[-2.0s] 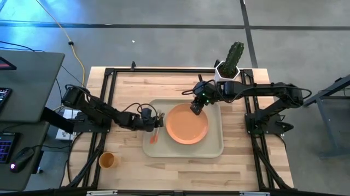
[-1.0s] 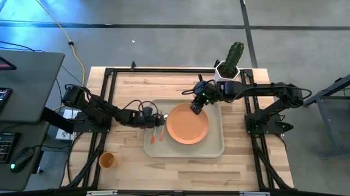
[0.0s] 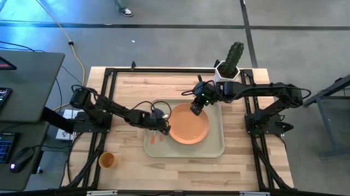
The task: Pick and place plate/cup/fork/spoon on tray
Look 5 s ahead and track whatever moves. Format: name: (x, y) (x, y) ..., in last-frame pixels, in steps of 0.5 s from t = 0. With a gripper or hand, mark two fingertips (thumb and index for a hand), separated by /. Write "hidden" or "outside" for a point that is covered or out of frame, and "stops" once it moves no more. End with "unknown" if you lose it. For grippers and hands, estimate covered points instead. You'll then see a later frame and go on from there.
orange-handled spoon: (164, 127) (161, 126) (162, 115) (163, 106) (162, 98) (160, 95) (159, 92) (159, 90) (159, 87) (161, 84) (164, 85)
robot's left gripper: (164, 124)/(166, 126) (163, 125)/(164, 126) (161, 116)/(161, 116) (163, 105)/(163, 105) (163, 95)/(163, 95) (162, 93)/(162, 93) (160, 91)/(160, 91) (160, 89)/(160, 89) (159, 86)/(159, 86) (163, 83)/(163, 83) (165, 83)/(165, 83)
robot's right gripper: (192, 103)/(195, 100) (191, 104)/(194, 100) (186, 106)/(188, 101) (177, 101)/(180, 99) (173, 100)/(176, 100) (173, 98)/(176, 98) (175, 93)/(177, 93) (174, 94)/(177, 94) (174, 93)/(177, 94) (175, 87)/(177, 88) (176, 86)/(177, 87)

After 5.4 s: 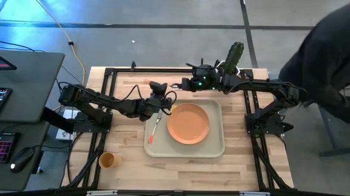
orange-handled spoon: (166, 85) (173, 91) (179, 100) (180, 104) (180, 108) (181, 112) (180, 111) (172, 114) (160, 122) (162, 126) (163, 128)
robot's left gripper: (167, 84)/(167, 84) (176, 95)/(178, 100) (179, 98)/(180, 102) (182, 109)/(183, 112) (182, 108)/(183, 110) (183, 106)/(183, 108) (185, 107)/(185, 108) (181, 106)/(181, 106) (162, 119)/(162, 119) (164, 124)/(164, 124) (164, 126)/(165, 126)
robot's right gripper: (178, 86)/(178, 86) (188, 87)/(188, 87) (192, 94)/(192, 94) (192, 100)/(192, 100) (192, 100)/(192, 100) (191, 101)/(191, 101) (191, 101)/(191, 101) (193, 97)/(194, 95) (195, 103)/(197, 100) stops

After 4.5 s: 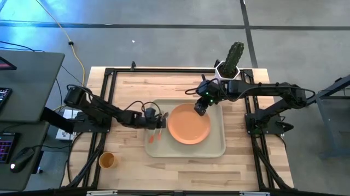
orange cup: (109, 161) (109, 161) (109, 161) (109, 161) (109, 161) (108, 161) (109, 159) (133, 143) (172, 119) (204, 106) (208, 103)
robot's left gripper: (164, 124)/(164, 124) (164, 126)/(165, 126) (164, 127)/(166, 128) (158, 129)/(161, 130) (124, 142)/(124, 144) (108, 150)/(107, 154) (108, 149)/(108, 153) (125, 145)/(125, 145) (167, 110)/(167, 111) (200, 97)/(200, 97) (208, 95)/(208, 95)
robot's right gripper: (196, 104)/(198, 101) (195, 104)/(198, 101) (195, 105)/(198, 102) (194, 105)/(196, 102) (185, 118)/(188, 116) (176, 128)/(179, 126) (176, 130)/(179, 127) (190, 124)/(194, 121) (210, 116)/(214, 113) (223, 102)/(226, 99) (226, 93)/(229, 91)

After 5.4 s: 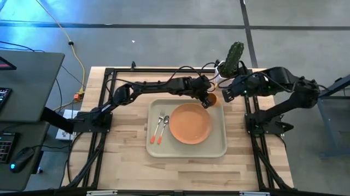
robot's left gripper: (207, 94)/(207, 95) (206, 98)/(206, 98) (205, 98)/(206, 100) (204, 95)/(207, 98) (205, 82)/(208, 88) (182, 77)/(184, 82) (152, 83)/(152, 84) (143, 96)/(143, 96) (140, 104)/(140, 104) (139, 109)/(139, 109) (139, 114)/(139, 114)
robot's right gripper: (226, 88)/(230, 86) (226, 87)/(230, 86) (226, 88)/(230, 86) (226, 88)/(230, 86) (218, 79)/(221, 76) (206, 95)/(207, 92) (228, 100)/(228, 100) (226, 105)/(226, 105) (222, 110)/(222, 110) (221, 116)/(221, 116) (221, 119)/(221, 119)

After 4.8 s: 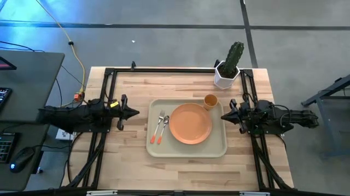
human hand: outside outside outside (0, 179)/(4, 173) (3, 169)/(12, 160) (6, 161)/(20, 147) (7, 162)/(21, 150) stops

